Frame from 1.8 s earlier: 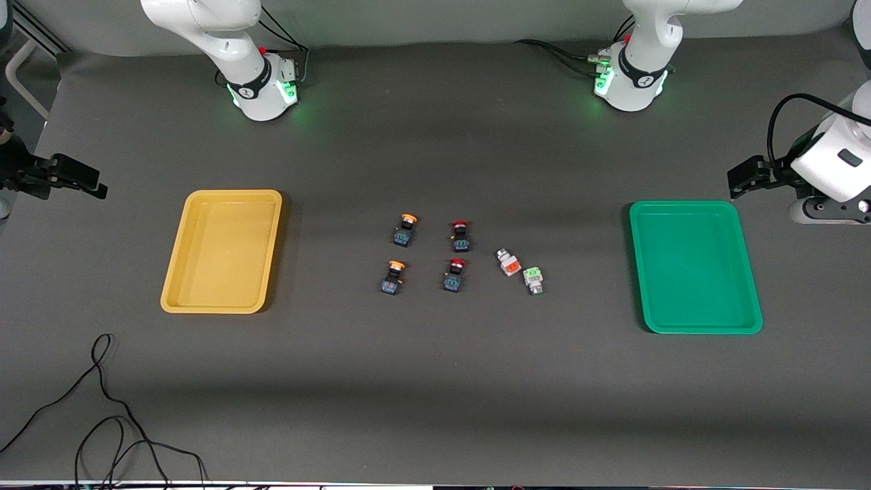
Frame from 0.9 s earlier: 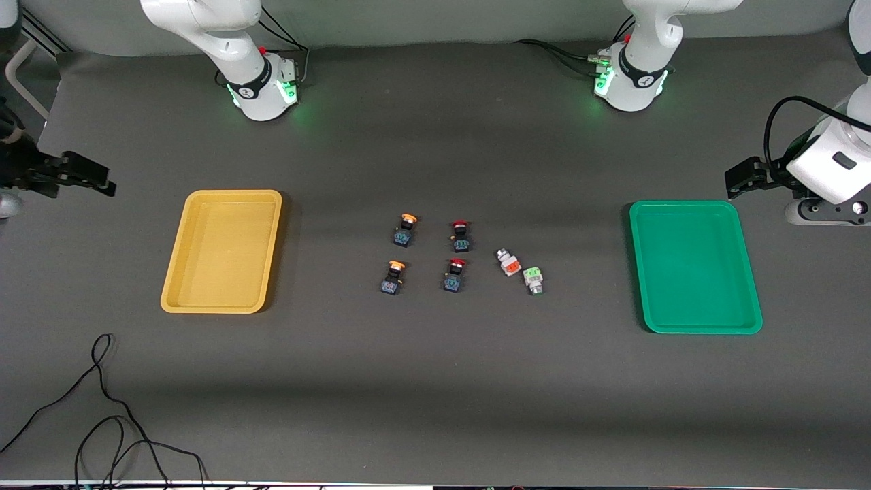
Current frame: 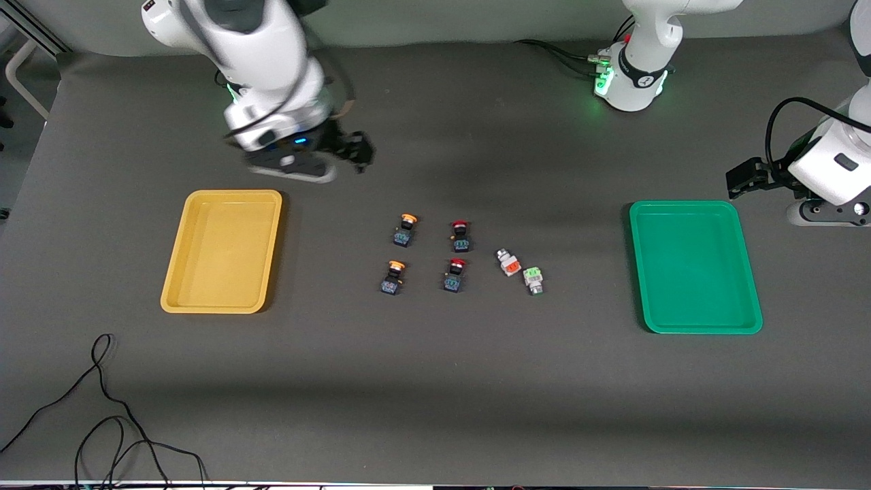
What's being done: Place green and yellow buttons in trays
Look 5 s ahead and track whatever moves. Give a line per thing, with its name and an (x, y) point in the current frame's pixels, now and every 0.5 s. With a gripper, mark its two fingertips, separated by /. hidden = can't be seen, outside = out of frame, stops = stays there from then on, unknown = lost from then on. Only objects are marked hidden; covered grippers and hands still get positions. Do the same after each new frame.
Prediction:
yellow-capped black button: (404, 230) (404, 230) (404, 230) (407, 231) (410, 231) (407, 235) (347, 229) (248, 236) (162, 252) (181, 255) (198, 258)
robot's left gripper: (733, 194)/(793, 194) (733, 194)/(793, 194) (731, 195)/(790, 194) (682, 229)/(734, 228) (593, 277)/(635, 271) (528, 295)/(563, 285) (513, 289)/(545, 279) (512, 284)/(541, 275) (522, 278)/(525, 277) (527, 285)/(537, 282) (516, 298)/(539, 288)
robot's right gripper: (315, 161)/(362, 168) (351, 152)/(395, 162) (369, 199)/(405, 208) (384, 228)/(416, 236) (389, 234)/(413, 240) (392, 241)/(406, 244) (337, 238)/(355, 242) (238, 253)/(258, 252) (143, 267)/(163, 264) (179, 264)/(195, 263) (189, 264)/(209, 263)

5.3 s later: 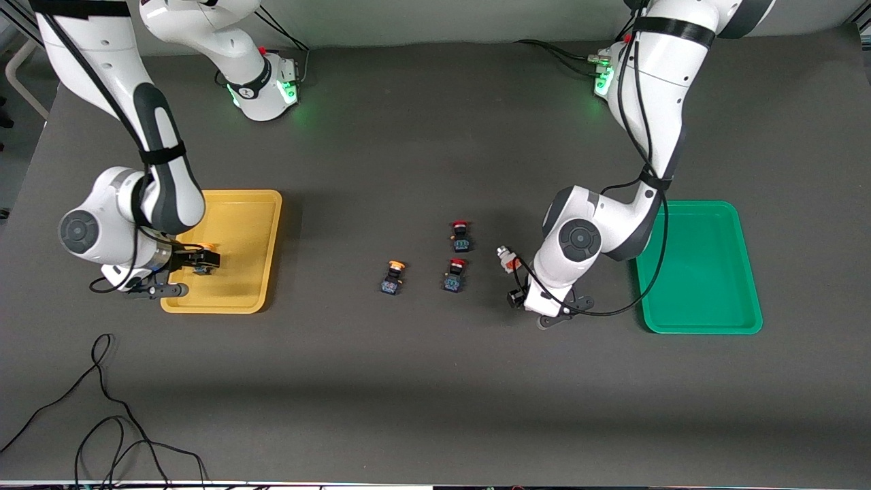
yellow-capped black button: (392, 278) (392, 278) (392, 278) (392, 278) (393, 278) (395, 277) (397, 276) (380, 254) (295, 252) (215, 256) (226, 257)
white and green button: hidden (533, 304) (542, 301) (552, 298) (577, 292) (634, 279) (690, 267) (714, 260) hidden hidden hidden
robot's left gripper: (517, 304)/(539, 294) (532, 317)/(552, 302) (527, 313)/(547, 298) (529, 310)/(542, 302) (597, 293)/(615, 290) (671, 274)/(689, 275) (688, 265)/(704, 267) (711, 258)/(727, 261) (701, 260)/(738, 266) (626, 274)/(663, 274) (544, 275)/(579, 268)
robot's right gripper: (180, 265)/(215, 264) (145, 265)/(185, 262) (243, 258)/(287, 263) (340, 266)/(379, 277) (365, 289)/(399, 301) (374, 286)/(405, 298) (382, 288)/(397, 293) (376, 266)/(391, 272) (254, 270)/(272, 271) (209, 269)/(225, 269) (234, 267)/(249, 267)

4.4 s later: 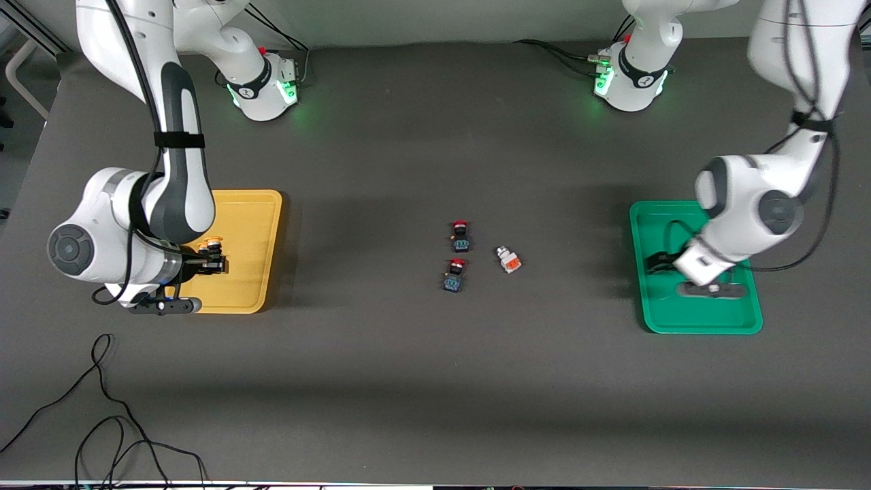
yellow-capped black button: (212, 256) (224, 257) (235, 258) (246, 259) stops
white and orange button: (508, 259) (508, 259) (508, 259) (508, 259) hidden hidden hidden hidden (661, 262) stops
robot's left gripper: (649, 272)/(686, 273) (558, 276)/(593, 270) (511, 275)/(544, 266) (510, 279)/(543, 267) (487, 263)/(519, 251) (491, 264)/(514, 255) (510, 263)/(524, 258) (588, 258)/(606, 255) (656, 262)/(673, 262) (660, 256)/(676, 257) (654, 255)/(688, 258)
robot's right gripper: (208, 269)/(224, 269) (232, 267)/(247, 267) (229, 267)/(257, 267) (192, 256)/(230, 254) (172, 236)/(217, 235) (140, 218)/(189, 217) (90, 202)/(139, 201) (60, 193)/(109, 194) (66, 193)/(114, 193) stops

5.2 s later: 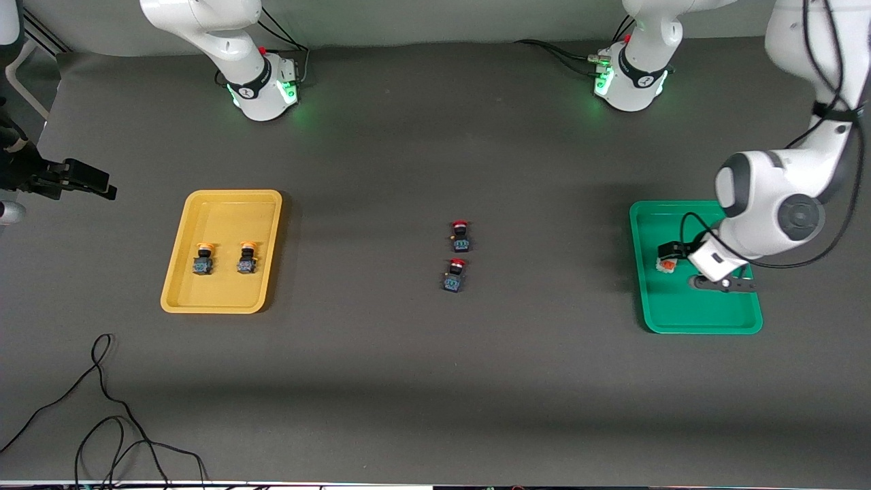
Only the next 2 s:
robot's left gripper: (663, 257)/(700, 259) (727, 230)/(777, 232) (765, 197)/(823, 197) (746, 197)/(803, 198) (743, 178)/(801, 179)

